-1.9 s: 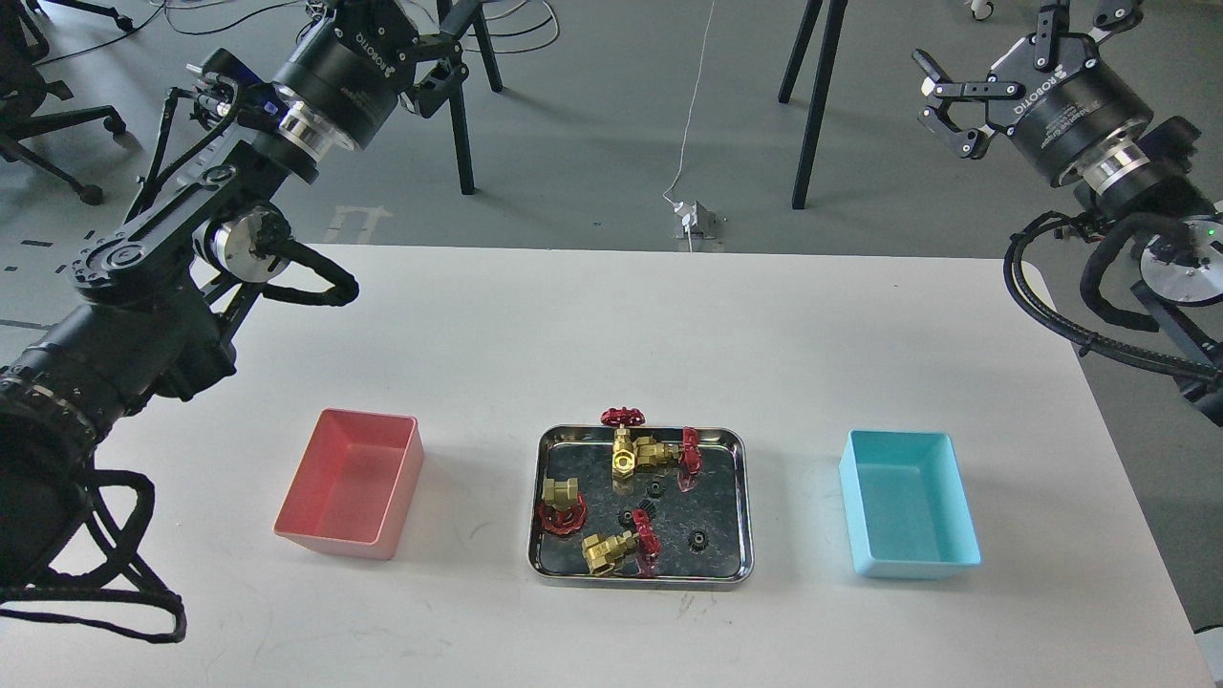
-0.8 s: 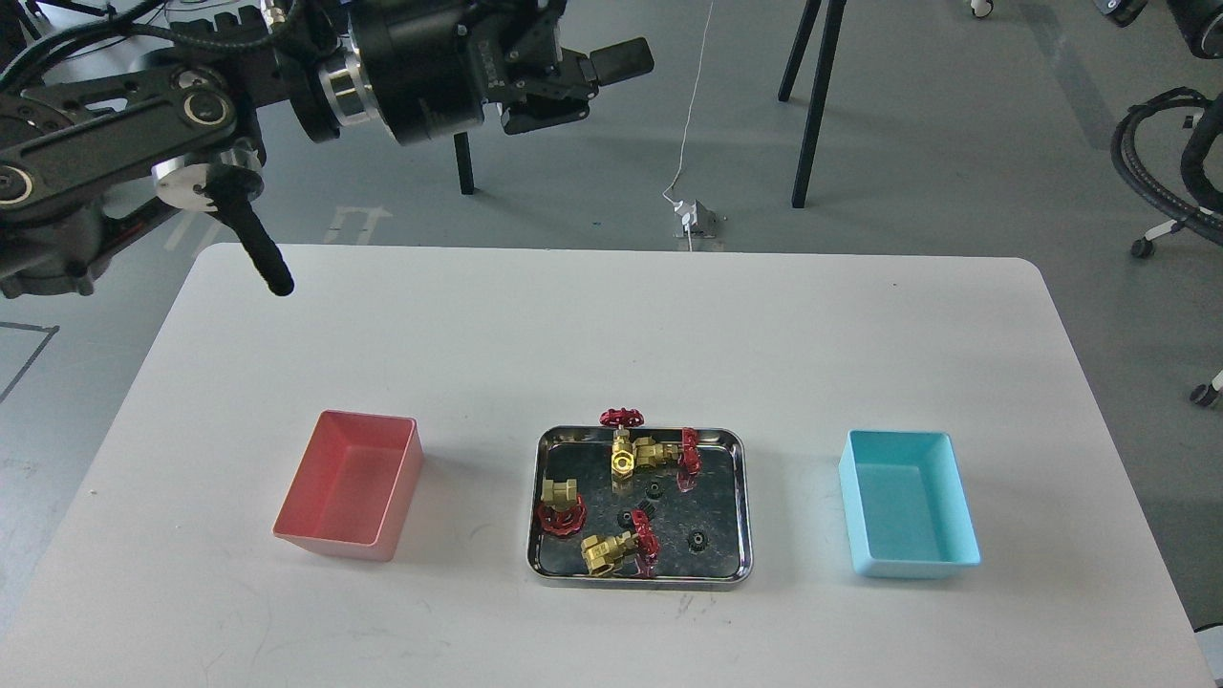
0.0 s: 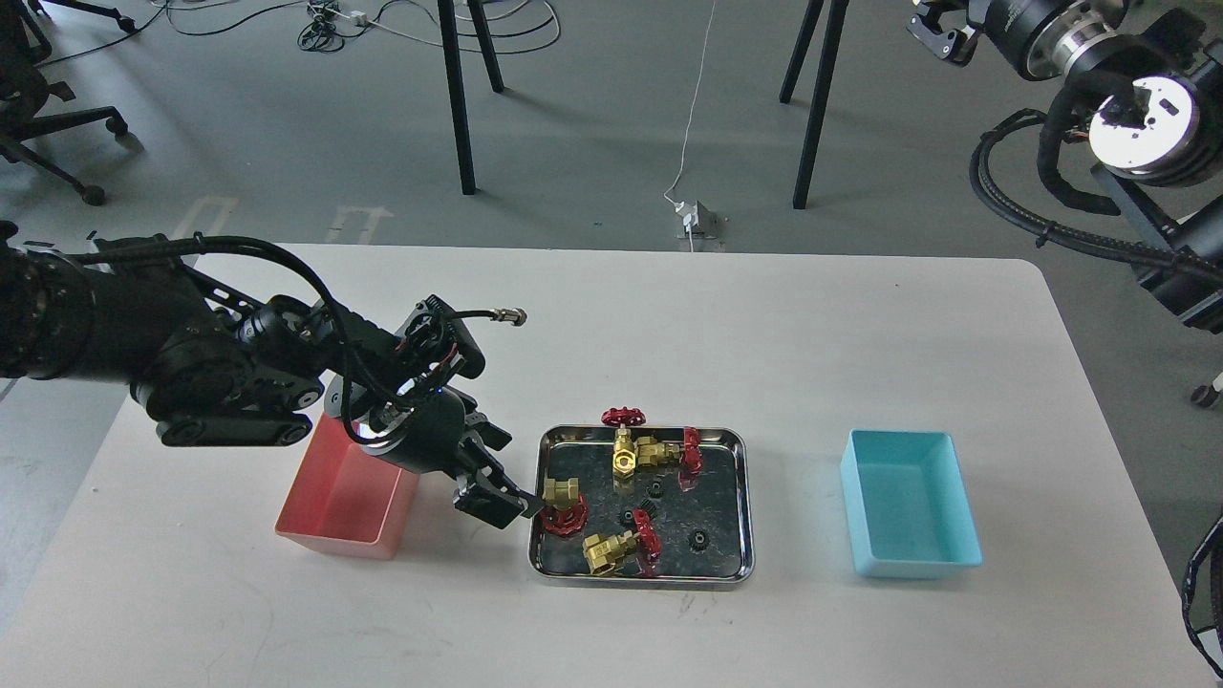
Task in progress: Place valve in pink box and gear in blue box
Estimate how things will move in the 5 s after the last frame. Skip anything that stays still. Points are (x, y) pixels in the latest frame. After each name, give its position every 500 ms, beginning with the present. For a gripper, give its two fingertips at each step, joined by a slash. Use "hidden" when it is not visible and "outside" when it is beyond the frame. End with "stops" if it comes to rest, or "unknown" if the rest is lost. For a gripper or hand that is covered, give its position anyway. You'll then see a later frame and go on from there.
brass valve with red handwheel: (562, 506) (562, 506) (562, 506) (563, 505) (572, 491) (522, 465) (434, 453) (366, 443) (356, 452) (362, 472) (360, 481)
robot's left gripper: (518, 511)/(487, 451) (555, 519)/(526, 462) (562, 523)/(541, 482) (557, 511)/(547, 489) (564, 489)/(560, 480) (549, 423)/(544, 414) (415, 396)/(409, 388) (356, 444)/(351, 437) (346, 456)/(340, 449) (346, 471)/(335, 457) (360, 478)/(333, 443)
robot's right gripper: outside outside outside/(929, 8) outside/(928, 18) outside/(931, 24) outside outside outside outside outside outside

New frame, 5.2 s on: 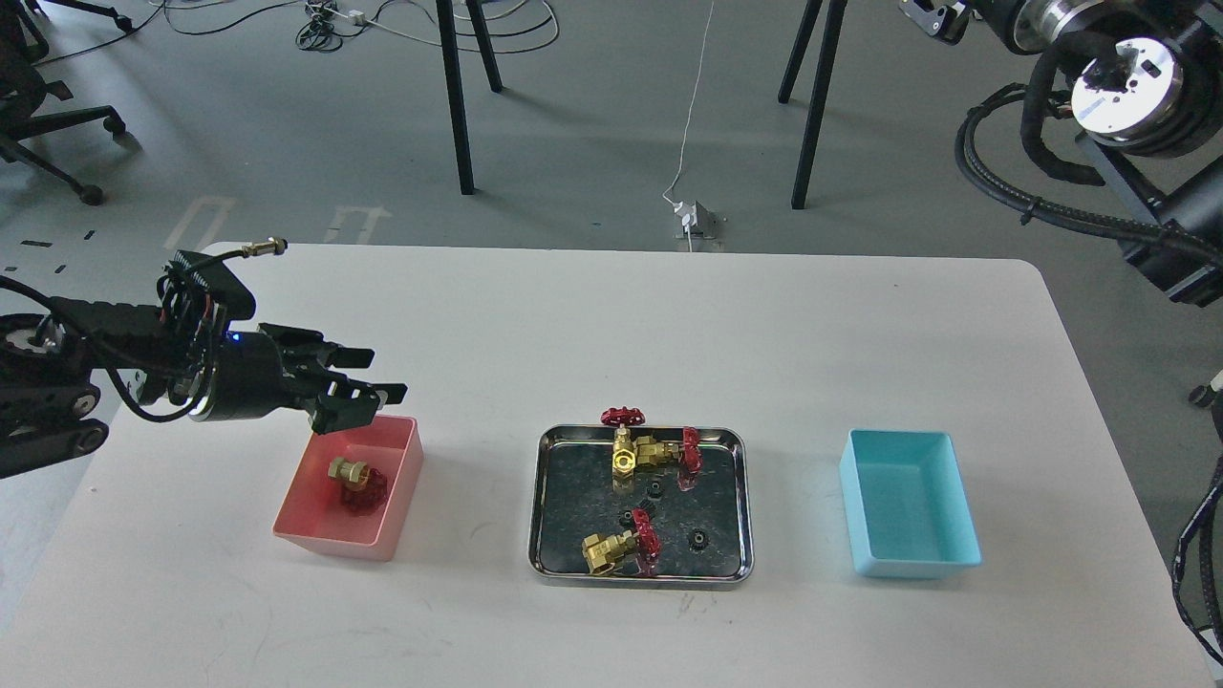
small black gear: (697, 539) (697, 539) (697, 539) (697, 539) hidden hidden hidden hidden hidden (701, 520) (769, 509)
robot's left gripper: (391, 405)/(359, 372) (484, 86)/(469, 127) (540, 75)/(548, 140) (537, 96)/(546, 160) (551, 107)/(560, 170) (560, 125)/(569, 188) (562, 130)/(571, 193) (568, 137)/(577, 200) (579, 137)/(589, 201) (585, 144)/(595, 208) (615, 154)/(625, 218)
robot's right gripper: outside (701, 151)/(764, 172) (697, 488)/(732, 441) (687, 518)/(706, 479) (688, 536)/(705, 496) (690, 559)/(706, 519) (684, 568)/(701, 529) (687, 556)/(701, 523) (693, 545)/(698, 535) (699, 493)/(701, 489) (877, 439)/(881, 436)

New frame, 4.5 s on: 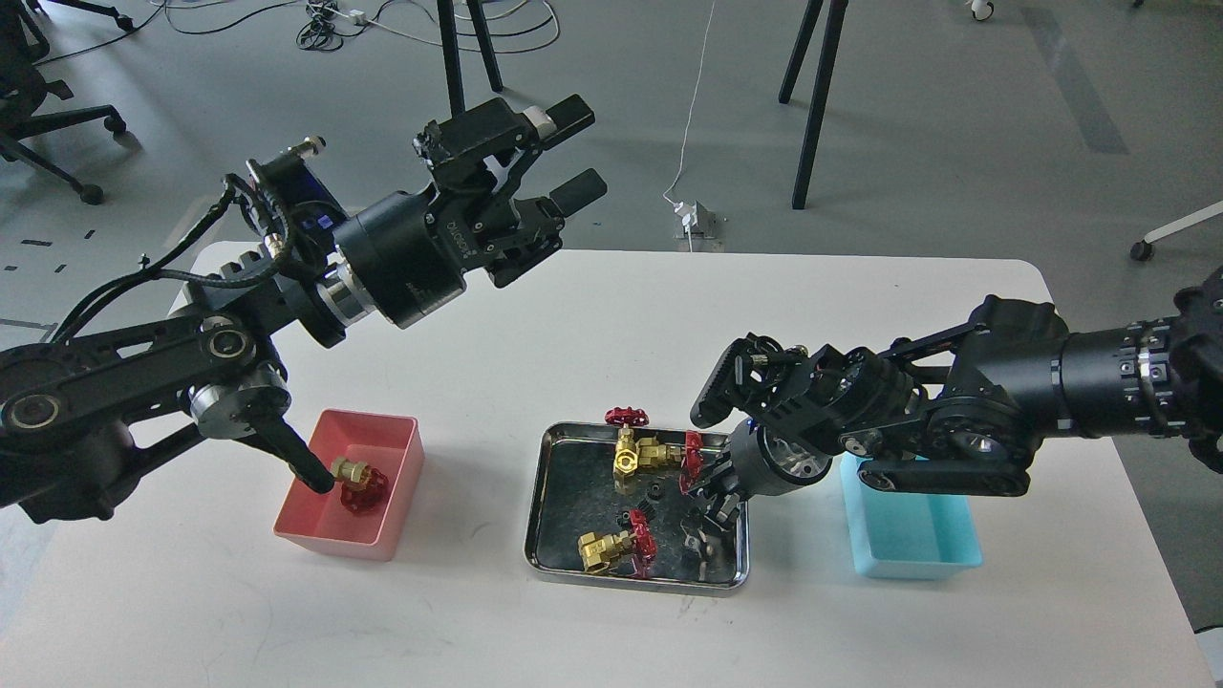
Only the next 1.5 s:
small black gear: (703, 512) (775, 509) (848, 506) (887, 505)
robot's left gripper: (587, 145)/(596, 209) (619, 154)/(628, 219) (610, 152)/(619, 215) (509, 41)/(540, 118)
robot's right gripper: (700, 483)/(702, 478) (887, 452)/(892, 450) (854, 425)/(918, 407) (823, 104)/(846, 176)

